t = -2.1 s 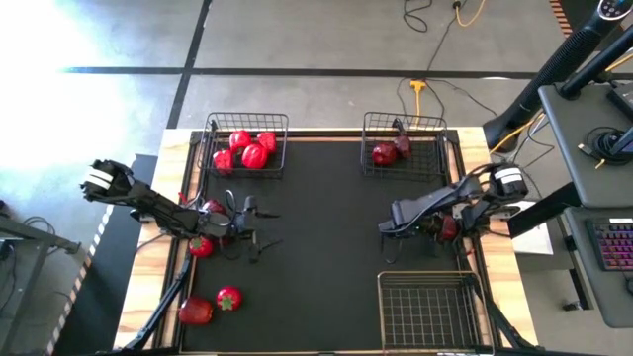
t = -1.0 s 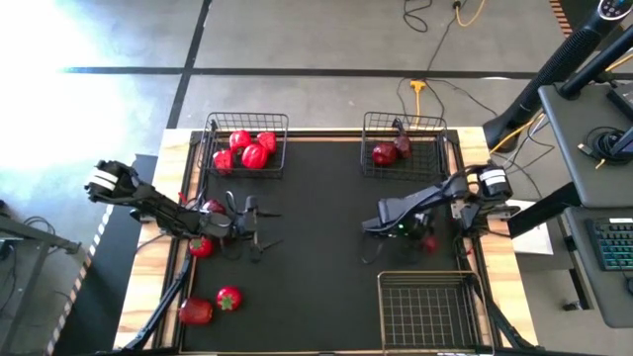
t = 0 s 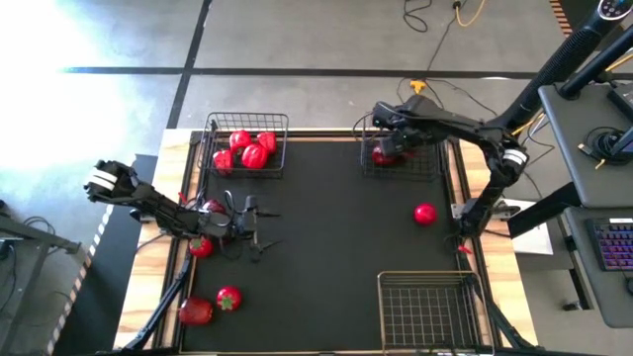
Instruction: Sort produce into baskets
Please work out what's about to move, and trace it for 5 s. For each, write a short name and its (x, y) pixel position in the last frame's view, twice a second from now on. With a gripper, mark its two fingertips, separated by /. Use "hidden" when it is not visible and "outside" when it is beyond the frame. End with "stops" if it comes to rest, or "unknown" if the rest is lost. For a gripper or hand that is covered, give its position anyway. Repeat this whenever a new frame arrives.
reddish-brown onion: (405, 151) (419, 154) stops
left gripper: (282, 215)/(283, 239) (282, 215)/(285, 239) (283, 214)/(286, 238) (284, 213)/(287, 236) (271, 214)/(274, 237) (237, 217)/(235, 240) (219, 205)/(226, 225) (210, 200)/(220, 222) (212, 201)/(219, 222) (224, 206)/(227, 226) (276, 222)/(272, 242)
right gripper: (409, 142)/(401, 160) (421, 140)/(406, 158) (380, 160)/(366, 178) (314, 192)/(307, 211) (307, 194)/(302, 213) (300, 206)/(297, 222) (297, 217)/(296, 234) (300, 223)/(300, 239) (303, 227)/(304, 244) stops

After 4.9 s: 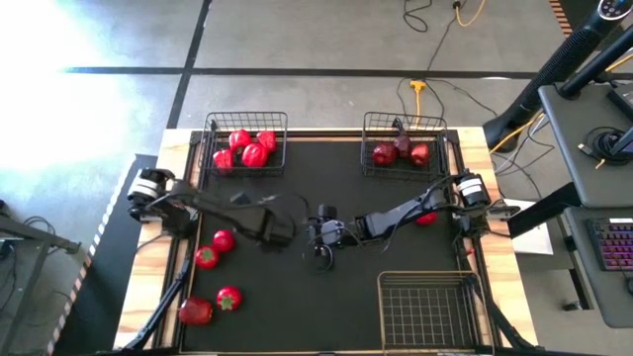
dark purple onion: hidden (308, 231) (306, 234) (304, 236) (302, 238) (306, 230) (336, 188) hidden (391, 154) (394, 151) (410, 164)
left gripper: (267, 222)/(263, 242) (312, 222)/(310, 243) (310, 224)/(309, 245) (309, 226)/(307, 247) (307, 227)/(306, 249) (302, 227)/(302, 253) (289, 235)/(291, 258) (284, 232)/(287, 255) (282, 229)/(288, 253) (283, 223)/(288, 246) (283, 223)/(283, 248)
right gripper: (305, 229)/(307, 247) (310, 224)/(312, 247) (306, 226)/(308, 248) (302, 227)/(305, 248) (298, 228)/(301, 248) (304, 220)/(306, 240) (337, 178)/(332, 198) (383, 147)/(374, 167) (396, 144)/(386, 164) (400, 140)/(387, 163) (397, 134)/(381, 154)

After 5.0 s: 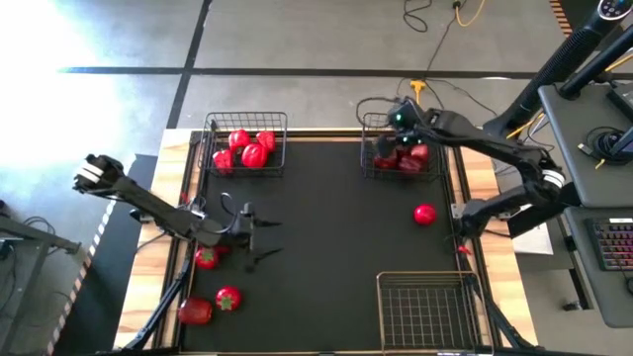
red tomato: (219, 244) hidden hidden hidden (225, 243) (226, 245) (228, 246) hidden (296, 256) (307, 243) (311, 242)
left gripper: (283, 223)/(283, 248) (277, 239)/(273, 268) (271, 223)/(271, 251) (236, 233)/(228, 262) (232, 233)/(224, 258) (232, 235)/(224, 257) (240, 241)/(232, 261) (264, 247)/(258, 267) (299, 246)/(298, 267) (310, 233)/(309, 254) (314, 232)/(313, 253)
right gripper: (397, 134)/(381, 154) (353, 174)/(340, 197) (340, 200)/(333, 227) (337, 206)/(331, 233) (336, 205)/(331, 233) (335, 205)/(330, 232) (335, 205)/(330, 232) (335, 205)/(330, 233) (335, 206)/(330, 233) (326, 221)/(326, 248) (312, 229)/(314, 255)

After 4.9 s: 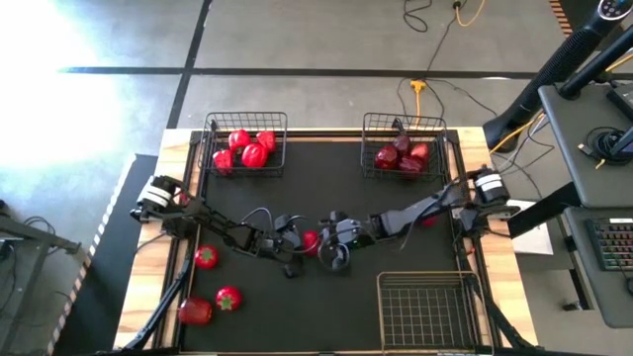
red tomato: (311, 242) (312, 241) (317, 242) (328, 243) hidden hidden hidden hidden hidden (426, 297) (426, 297)
left gripper: (314, 232)/(313, 253) (315, 231)/(314, 252) (316, 229)/(315, 255) (319, 227)/(319, 256) (318, 226)/(319, 255) (324, 226)/(323, 253) (327, 221)/(328, 245) (329, 213)/(332, 237) (330, 213)/(332, 237) (330, 220)/(331, 245) (330, 220)/(331, 244)
right gripper: (313, 228)/(315, 255) (308, 230)/(311, 253) (313, 232)/(317, 253) (325, 233)/(328, 254) (329, 232)/(332, 253) (371, 268)/(380, 286) (394, 282)/(408, 299) (411, 288)/(427, 304) (409, 283)/(432, 304) (402, 261)/(421, 284) (405, 215)/(412, 241)

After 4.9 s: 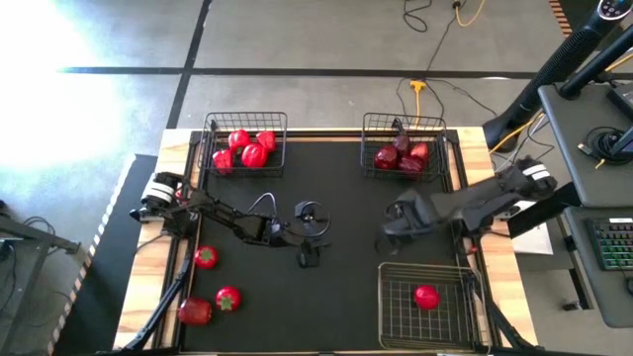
red tomato: hidden (424, 214) (419, 218) (416, 222) hidden hidden hidden hidden hidden (426, 297) (426, 297)
red tomato: (426, 297) (426, 297) (426, 297) (426, 297) (430, 307) (434, 316) (445, 322) (452, 322) stops
left gripper: (330, 220)/(331, 244) (329, 221)/(330, 244) (329, 221)/(330, 244) (329, 221)/(330, 244) (329, 221)/(330, 244) (329, 221)/(330, 244) (329, 221)/(330, 244) (328, 222)/(330, 246) (321, 235)/(321, 260) (307, 255)/(305, 280) (283, 267)/(277, 289)
right gripper: (401, 219)/(409, 244) (420, 203)/(422, 228) (420, 206)/(420, 230) (417, 212)/(416, 233) (417, 245)/(423, 264) (417, 278)/(430, 294) (417, 290)/(434, 306) (412, 286)/(433, 306) (381, 269)/(398, 293) (343, 250)/(352, 275) (337, 248)/(346, 273)

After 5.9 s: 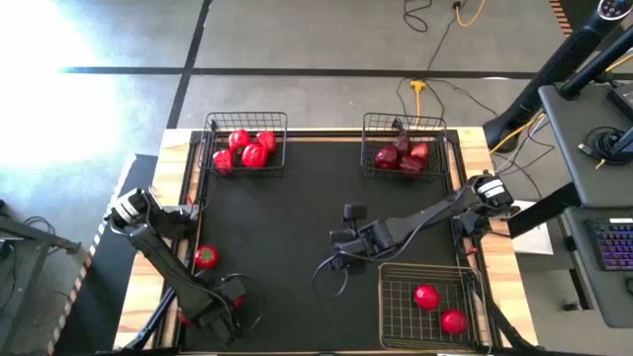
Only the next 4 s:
red tomato with green stem: (232, 297) (260, 279) (288, 262) (307, 252) (312, 247) hidden (319, 252) (373, 287) hidden
left gripper: (240, 289)/(226, 306) (264, 270)/(259, 288) (287, 251)/(293, 271) (305, 242)/(313, 262) (306, 238)/(315, 257) (301, 239)/(311, 259) (296, 242)/(305, 265) (292, 234)/(304, 256) (292, 225)/(306, 246)
right gripper: (327, 244)/(336, 269) (326, 248)/(334, 272) (324, 251)/(332, 275) (314, 246)/(321, 269) (307, 238)/(313, 260) (309, 239)/(315, 260) (314, 241)/(319, 262) (368, 278)/(378, 296) (422, 307)/(438, 322)

